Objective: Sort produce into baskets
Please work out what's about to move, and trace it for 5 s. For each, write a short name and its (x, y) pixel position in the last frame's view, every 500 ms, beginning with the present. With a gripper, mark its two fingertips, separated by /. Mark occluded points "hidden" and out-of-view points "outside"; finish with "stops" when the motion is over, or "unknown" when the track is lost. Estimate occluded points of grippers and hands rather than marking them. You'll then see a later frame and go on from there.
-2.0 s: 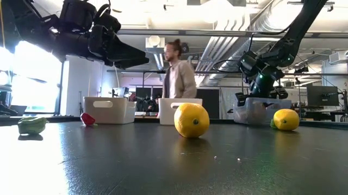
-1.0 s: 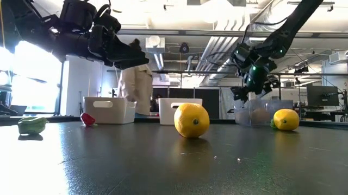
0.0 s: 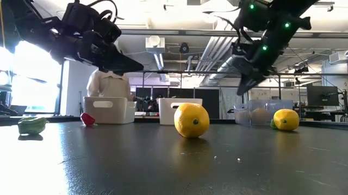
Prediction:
small green vegetable: (276, 123) (276, 123) (276, 123) (276, 123) hidden (239, 106) (208, 97) (184, 90) hidden hidden hidden
left gripper: (144, 68)/(141, 66) (143, 67)/(141, 65) (143, 67)/(141, 66) (143, 67)/(141, 66) (143, 67)/(141, 66) (139, 64)/(137, 63) (135, 65)/(134, 63) stops
right gripper: (238, 95)/(241, 94) (256, 109)/(259, 107) (266, 113)/(268, 111) (270, 116)/(272, 114) (274, 127)/(276, 125) (243, 113)/(246, 111) (204, 99)/(208, 98) (181, 95)/(186, 95) (182, 101)/(189, 101) (183, 103)/(189, 103) (182, 108)/(189, 107)

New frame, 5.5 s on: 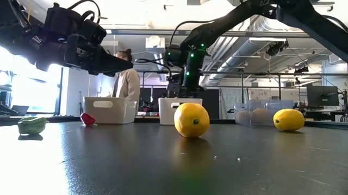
green pepper: (32, 126) (32, 126) (32, 126) (32, 126) (32, 126) (32, 126) (32, 126) (30, 126) (42, 118) (88, 90) (111, 87)
left gripper: (133, 66)/(132, 64) (133, 68)/(131, 67) (132, 71)/(131, 69) (122, 80)/(122, 78) (105, 93)/(108, 90) (59, 102)/(78, 100) (18, 111)/(54, 109) (16, 124)/(49, 120) (35, 122)/(51, 120) (85, 95)/(91, 93) (108, 91)/(112, 89)
right gripper: (182, 112)/(188, 111) (181, 103)/(185, 102) (179, 95)/(182, 93) (182, 89)/(184, 88) (187, 87)/(189, 85) stops

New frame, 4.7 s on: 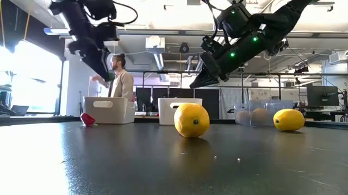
green pepper: (109, 77) (111, 94) hidden hidden hidden hidden hidden hidden hidden hidden hidden
left gripper: (107, 81)/(111, 79) (108, 97)/(112, 96) (111, 102)/(108, 99) (115, 97)/(106, 98) (124, 84)/(112, 91) (137, 73)/(135, 72) (132, 69)/(130, 67) (125, 73)/(124, 71) (140, 84)/(141, 81) (161, 98)/(164, 95) (179, 121)/(181, 115)
right gripper: (190, 87)/(191, 86) (190, 87)/(191, 86) (190, 87)/(191, 86) (190, 87)/(191, 86) (190, 87)/(192, 86) (191, 89)/(192, 88) (192, 90)/(194, 90) (191, 86)/(194, 90) (192, 89)/(195, 92) (194, 92)/(197, 94) (195, 94)/(198, 96)

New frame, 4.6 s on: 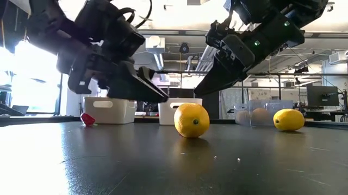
left gripper: (165, 101)/(169, 97) (179, 122)/(181, 115) (178, 123)/(180, 117) (178, 123)/(180, 117) (179, 125)/(181, 119) (183, 120)/(185, 114) (187, 123)/(189, 117) (191, 127)/(192, 121) (177, 116)/(179, 111) (159, 101)/(161, 97) (151, 95)/(153, 92)
right gripper: (194, 92)/(197, 95) (195, 94)/(198, 96) (195, 94)/(198, 96) (195, 94)/(198, 96) (195, 94)/(198, 96) (195, 94)/(198, 96) (195, 94)/(198, 96) (195, 94)/(198, 96) (195, 101)/(199, 103) (196, 111)/(199, 112) (198, 119)/(201, 120)

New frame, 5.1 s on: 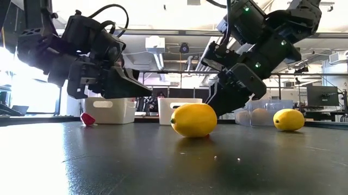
left gripper: (151, 95)/(152, 92) (151, 96)/(153, 93) (162, 103)/(165, 99) (173, 119)/(176, 112) (177, 122)/(180, 115) (180, 122)/(183, 115) (181, 123)/(184, 116) (184, 124)/(186, 118) (179, 119)/(181, 114) (172, 115)/(176, 111) (176, 124)/(180, 118)
right gripper: (198, 120)/(201, 121) (197, 120)/(201, 121) (194, 118)/(197, 119) (193, 117)/(196, 118) (192, 116)/(196, 118) (192, 116)/(196, 118) (192, 116)/(196, 117) (192, 116)/(195, 117) (191, 112)/(194, 114) (189, 107)/(192, 109) (189, 107)/(192, 109)

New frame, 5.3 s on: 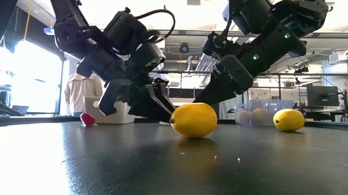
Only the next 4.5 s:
small red pepper: hidden hidden hidden hidden (148, 84) (126, 90) hidden hidden hidden hidden
left gripper: (177, 125)/(181, 119) (179, 126)/(182, 121) (180, 127)/(183, 122) (177, 122)/(179, 118) (155, 97)/(157, 95) (121, 88)/(123, 87) (106, 95)/(109, 93) (112, 94)/(114, 92) (122, 89)/(123, 87) (123, 83)/(123, 81)

